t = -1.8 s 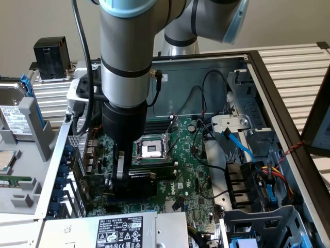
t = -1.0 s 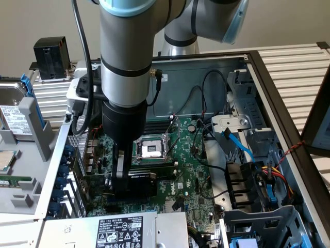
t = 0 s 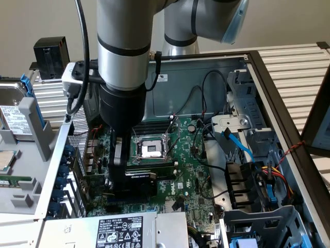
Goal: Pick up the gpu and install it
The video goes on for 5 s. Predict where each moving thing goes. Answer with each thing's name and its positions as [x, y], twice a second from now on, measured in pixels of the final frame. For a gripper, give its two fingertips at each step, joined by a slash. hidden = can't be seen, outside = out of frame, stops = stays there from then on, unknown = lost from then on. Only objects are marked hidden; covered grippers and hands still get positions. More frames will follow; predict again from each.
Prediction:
black robot gripper: [119, 185]/[121, 163] [118, 181]/[121, 159] [120, 178]/[122, 158] [124, 177]/[126, 164] [126, 173]/[127, 168] [127, 170]/[127, 167] [127, 169]/[127, 166] [127, 168]/[127, 165] [127, 168]/[127, 165] [124, 169]/[124, 166] [121, 169]/[121, 167]

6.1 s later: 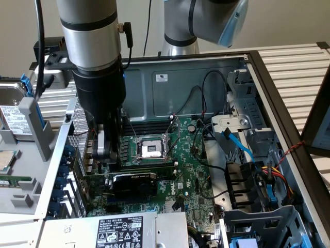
black robot gripper: [114, 172]/[115, 169] [115, 173]/[116, 170] [116, 174]/[117, 172] [118, 176]/[118, 173] [118, 176]/[119, 174] [118, 176]/[119, 174] [118, 176]/[119, 174] [118, 176]/[119, 174] [121, 173]/[122, 170] [124, 170]/[125, 167] [127, 170]/[127, 167]

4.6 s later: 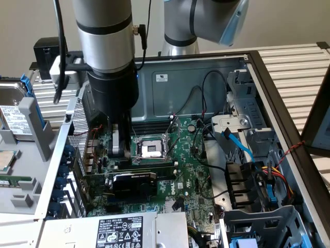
black robot gripper: [125, 169]/[125, 166] [128, 170]/[128, 167] [130, 171]/[130, 168] [132, 172]/[132, 170] [133, 174]/[133, 172] [134, 176]/[134, 174] [133, 177]/[133, 174] [132, 177]/[132, 175] [130, 174]/[130, 171] [127, 167]/[127, 164] [121, 159]/[122, 157]

